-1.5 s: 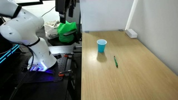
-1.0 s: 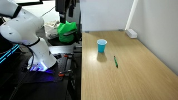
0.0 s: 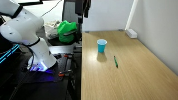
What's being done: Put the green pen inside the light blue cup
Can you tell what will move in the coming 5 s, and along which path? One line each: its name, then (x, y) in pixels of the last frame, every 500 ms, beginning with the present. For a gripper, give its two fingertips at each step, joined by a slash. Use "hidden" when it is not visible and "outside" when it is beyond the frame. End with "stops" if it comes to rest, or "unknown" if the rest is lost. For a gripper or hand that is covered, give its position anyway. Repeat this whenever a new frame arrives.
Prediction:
gripper: (82, 23)/(86, 18) (91, 25)/(96, 20) (97, 29)/(103, 24) (100, 33)/(107, 28) (103, 37)/(110, 32) (103, 37)/(110, 33) (106, 38)/(114, 33) (105, 42)/(114, 38) (107, 45)/(116, 41) (110, 47)/(119, 44) (112, 51)/(120, 48)

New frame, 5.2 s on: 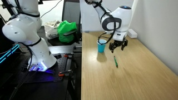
green pen: (116, 62) (116, 62) (116, 62) (116, 62) (116, 62) (117, 62) (118, 62) (120, 60) (121, 57) (122, 52) (121, 46)
gripper: (113, 53)/(122, 50) (113, 56)/(122, 54) (111, 58)/(120, 57) (112, 60)/(121, 59) (113, 62)/(121, 61) (115, 63)/(120, 62) (118, 62)/(119, 62) (119, 61)/(121, 61) (120, 57)/(121, 56) (121, 52)/(122, 52) (120, 47)/(122, 46)

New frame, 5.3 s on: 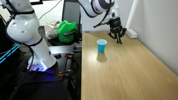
green pen: (119, 42) (115, 38) (113, 36) (112, 35) (111, 35) (110, 34) (108, 32) (107, 31) (105, 31) (104, 32) (104, 34)
gripper: (119, 43)/(120, 43) (115, 39)/(116, 38) (112, 37)/(114, 36) (112, 36)/(113, 35) (111, 36)/(113, 35) (109, 35)/(110, 34) (108, 32)/(109, 32) (107, 31)/(108, 31) (105, 32)/(106, 31) (103, 33)/(105, 33) (104, 35)/(105, 34)

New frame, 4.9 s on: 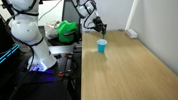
green pen: (104, 34) (104, 35) (105, 37) (104, 38) (103, 40) (103, 40) (102, 42) (102, 44) stops
gripper: (104, 34)/(105, 34) (104, 35)/(105, 35) (104, 37)/(105, 37) (103, 39)/(105, 39) (102, 40)/(104, 40) (102, 40)/(104, 40) (102, 40)/(105, 39) (102, 39)/(105, 38) (102, 36)/(106, 36) (100, 32)/(109, 31) (103, 32)/(112, 29)

